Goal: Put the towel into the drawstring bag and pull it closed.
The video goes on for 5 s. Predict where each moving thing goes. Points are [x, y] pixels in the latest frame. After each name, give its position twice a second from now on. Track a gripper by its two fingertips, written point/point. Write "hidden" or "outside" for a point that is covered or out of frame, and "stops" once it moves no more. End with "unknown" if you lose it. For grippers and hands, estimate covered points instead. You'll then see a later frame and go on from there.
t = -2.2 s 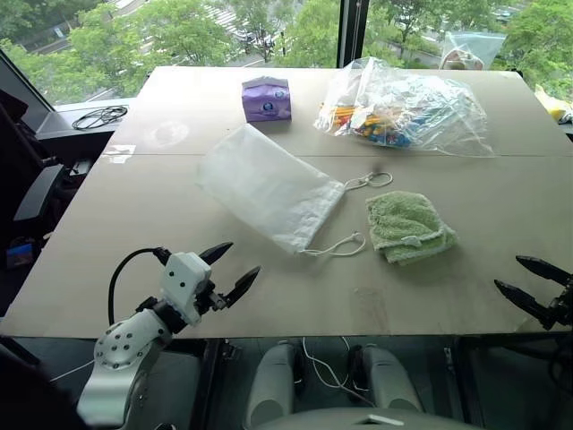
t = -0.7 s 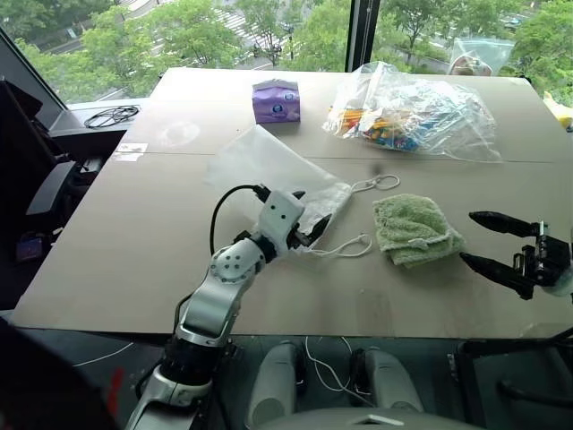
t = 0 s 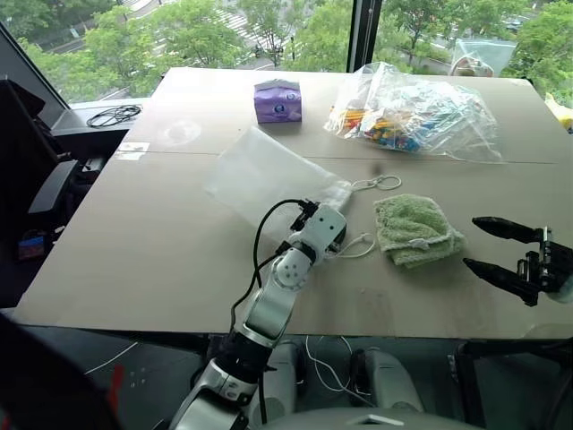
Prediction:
white drawstring bag: [278, 190] [255, 201] [240, 204] [232, 200] [227, 198] [217, 200] [229, 191] [250, 180] [255, 181] [261, 181] [270, 171]
left gripper: [321, 205]/[343, 226] [302, 208]/[325, 229] [286, 208]/[314, 222] [276, 194]/[307, 214] [269, 199]/[300, 225] [264, 219]/[282, 232] [278, 211]/[284, 214] [292, 194]/[296, 197] [295, 198]/[297, 201] [299, 200]/[301, 202] [300, 186]/[303, 189]
right gripper: [472, 219]/[463, 260] [477, 219]/[466, 258] [475, 218]/[464, 257] [470, 215]/[458, 254] [466, 212]/[454, 250] [467, 211]/[453, 249] [462, 208]/[448, 244] [450, 204]/[435, 239] [441, 203]/[422, 235] [437, 206]/[419, 233] [424, 216]/[413, 232]

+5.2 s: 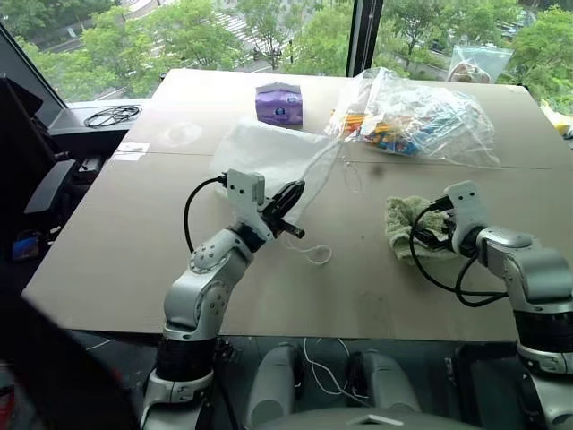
white drawstring bag: [273, 168] [275, 165] [286, 170] [288, 176] [269, 159] [275, 134] [282, 116] [295, 106] [318, 107] [332, 116] [336, 122]
green folded towel: [424, 230] [416, 241] [353, 210] [368, 240] [357, 217] [359, 191] [355, 165] [361, 151] [371, 150] [375, 159] [369, 166]
left gripper: [301, 181]/[304, 184] [301, 175]/[304, 177] [312, 190]/[314, 193] [326, 204]/[329, 208] [337, 193]/[340, 196] [348, 190]/[351, 193] [368, 196]/[370, 199] [374, 183]/[376, 186] [380, 184]/[382, 188] [381, 185]/[382, 188] [367, 166]/[370, 170]
right gripper: [419, 219]/[411, 231] [413, 234]/[410, 238] [353, 196]/[351, 200] [365, 229]/[364, 233] [357, 204]/[355, 207] [364, 181]/[361, 185] [360, 162]/[356, 166] [368, 151]/[365, 155] [378, 152]/[374, 155] [381, 159]/[377, 162] [370, 165]/[367, 168]

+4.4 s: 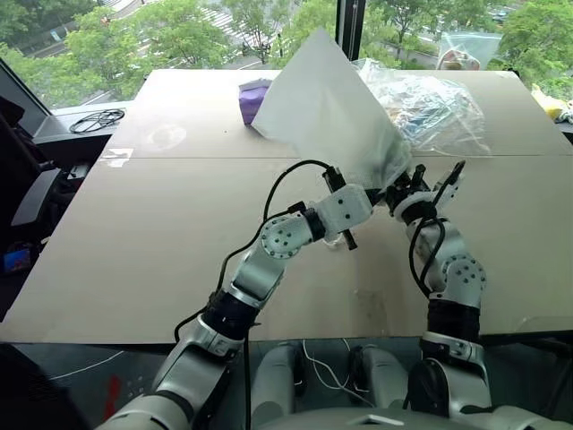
white drawstring bag: [331, 115] [335, 124] [339, 115] [343, 139] [343, 150] [329, 154] [331, 155] [333, 154] [331, 154] [329, 163] [327, 165]
green folded towel: [376, 156] [370, 171] [364, 146] [354, 158] [346, 159] [331, 159] [332, 160] [334, 160] [334, 160] [336, 171] [336, 172]
left gripper: [384, 190]/[386, 193] [366, 163]/[369, 168] [372, 176]/[374, 180] [346, 139]/[350, 143] [325, 113]/[329, 116] [320, 104]/[323, 107] [320, 102]/[323, 105] [322, 101]/[325, 104] [323, 101]/[326, 104] [309, 117]/[322, 128] [286, 167]/[303, 185]
right gripper: [383, 157]/[380, 160] [371, 167]/[367, 170] [368, 157]/[364, 160] [360, 155]/[355, 159] [370, 151]/[362, 159] [402, 168]/[370, 184] [402, 181]/[372, 200] [382, 186]/[363, 200] [378, 177]/[370, 183] [384, 161]/[381, 163] [394, 144]/[390, 147]

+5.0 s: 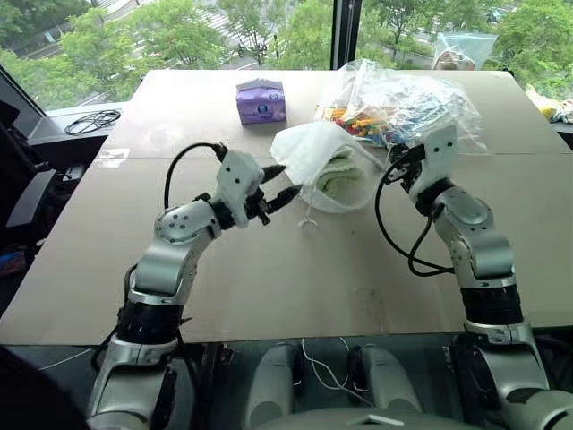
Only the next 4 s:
white drawstring bag: [327, 165] [329, 164] [329, 164] [334, 130] [336, 125] [331, 154] [329, 174] [327, 183] [325, 192]
green folded towel: [336, 172] [339, 172] [340, 172] [334, 149] [331, 146] [330, 164] [329, 180] [329, 189] [329, 197]
left gripper: [286, 167]/[303, 185] [308, 199]/[321, 217] [316, 210]/[323, 219] [268, 121]/[273, 123] [220, 88]/[225, 90] [193, 132]/[197, 134] [188, 172]/[194, 177] [213, 216]/[223, 229] [238, 259]/[252, 281]
right gripper: [394, 144]/[390, 147] [397, 142]/[394, 144] [399, 140]/[395, 142] [440, 82]/[435, 85] [486, 73]/[481, 76] [518, 123]/[513, 125] [523, 159]/[517, 165] [498, 187]/[489, 202] [473, 215]/[460, 238]

